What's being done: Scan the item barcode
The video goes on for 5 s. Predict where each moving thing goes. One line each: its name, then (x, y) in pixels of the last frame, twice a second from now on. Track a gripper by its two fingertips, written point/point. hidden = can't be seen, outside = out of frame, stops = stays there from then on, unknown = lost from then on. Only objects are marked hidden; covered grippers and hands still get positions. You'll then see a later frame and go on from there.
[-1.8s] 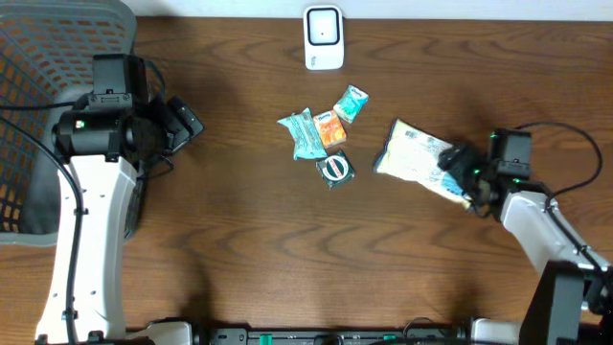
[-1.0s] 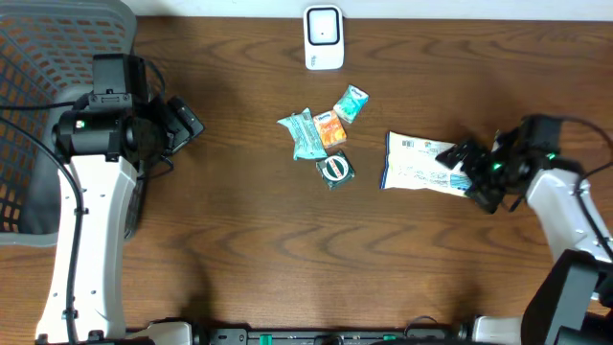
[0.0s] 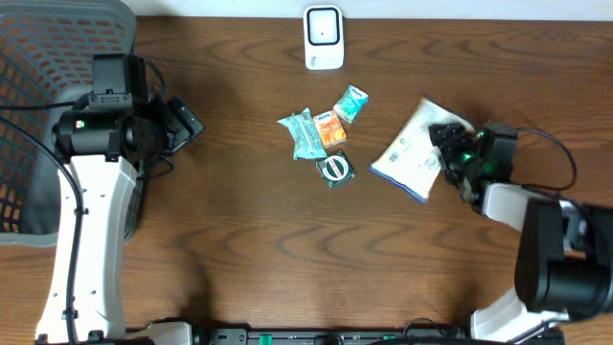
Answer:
white and yellow snack bag: (422, 149) (407, 149) (403, 154) (397, 151) (386, 114) (376, 87) (372, 89) (367, 95) (367, 103) (367, 112) (378, 122)
robot's right gripper: (432, 129)/(440, 152) (422, 147)/(422, 147) (405, 135)/(405, 135) (406, 135)/(406, 135) (404, 76)/(404, 76) (387, 74)/(387, 74) (381, 77)/(381, 77) (379, 80)/(379, 80) (378, 81)/(378, 81) (377, 85)/(377, 85) (379, 110)/(379, 110)

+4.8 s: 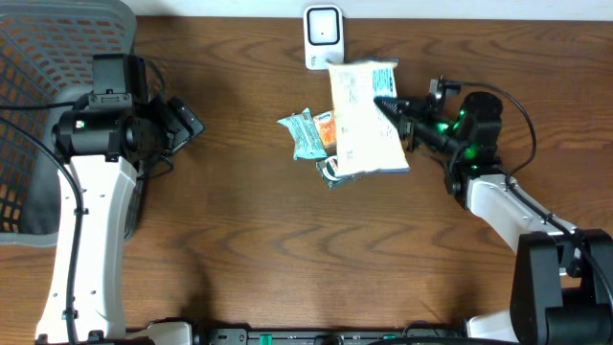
white and yellow snack bag: (368, 118) (392, 129) (417, 140) (397, 158) (385, 171) (384, 172) (380, 172) (382, 135) (371, 43) (328, 2) (322, 10)
robot's right gripper: (376, 104)/(376, 104) (395, 115)/(395, 115) (424, 123)/(424, 123) (385, 148)/(392, 148) (374, 116)/(419, 120) (385, 145)/(424, 152) (380, 164)/(380, 164) (390, 103)/(390, 103) (380, 26)/(380, 26) outside outside

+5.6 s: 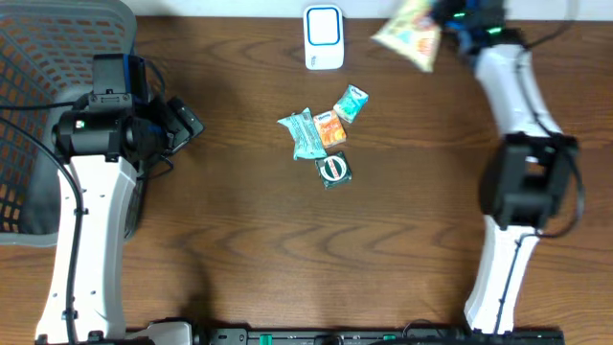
white and yellow snack bag: (416, 27) (513, 58) (572, 77) stops
small teal tissue pack: (351, 103) (351, 103) (351, 103) hidden hidden hidden hidden hidden hidden (362, 127) (354, 135)
robot's right gripper: (449, 8)/(449, 8) (553, 20)/(592, 49) (457, 35)/(487, 56) (365, 68)/(385, 71) (337, 96)/(348, 96) (357, 113)/(363, 113) (372, 133)/(397, 131) (364, 108)/(393, 110) (371, 120)/(389, 123) (376, 131)/(376, 131) (342, 131)/(342, 131)

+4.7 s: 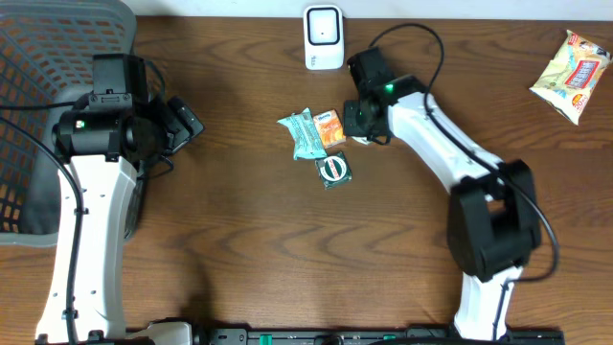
small teal tissue pack: (362, 127) (349, 140) (384, 153) (398, 157) (398, 157) (397, 157) (394, 159) (388, 144) (381, 142) (377, 144) (375, 145)
robot's right gripper: (358, 125)/(358, 125) (346, 140)/(346, 140) (390, 155)/(391, 157) (417, 172)/(425, 178) (414, 148)/(433, 160) (403, 152)/(421, 161) (396, 159)/(401, 162) (390, 148)/(390, 148) (382, 143)/(382, 143) (373, 147)/(373, 147) (373, 147)/(373, 147)

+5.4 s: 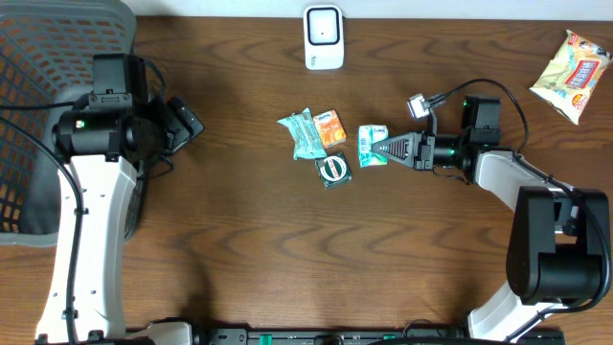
small teal tissue pack: (373, 146) (364, 150) (362, 96) (352, 40) hidden hidden hidden hidden (526, 112) hidden (526, 112)
robot's right gripper: (373, 147)/(373, 147) (354, 166)/(354, 166) (368, 91)/(368, 91) (362, 31)/(362, 31) (333, 6)/(333, 6) (327, 23)/(327, 23) (348, 21)/(348, 21) (498, 43)/(508, 40) (490, 68)/(535, 68) (384, 81)/(413, 86) (321, 128)/(349, 118)

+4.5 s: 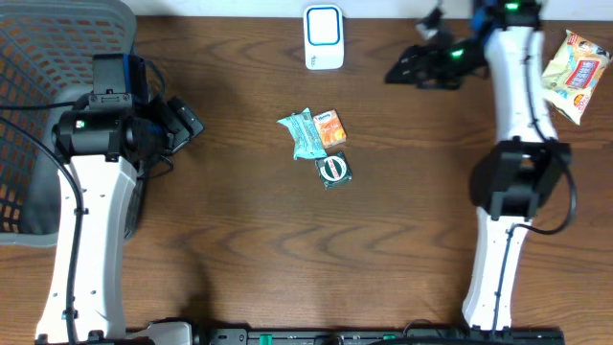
small orange tissue pack: (329, 128) (329, 128) (330, 129) (360, 144) (360, 144) (360, 144) (342, 138) (330, 125) (347, 119) (352, 115) (349, 113)
robot's right gripper: (384, 81)/(413, 86) (321, 128)/(349, 118) (332, 135)/(353, 131) (368, 143)/(392, 139) (358, 131)/(380, 129) (362, 145)/(367, 145) (358, 141)/(358, 141) (330, 123)/(330, 123) (354, 119)/(354, 119) (354, 119)/(354, 119) (351, 115)/(351, 115)

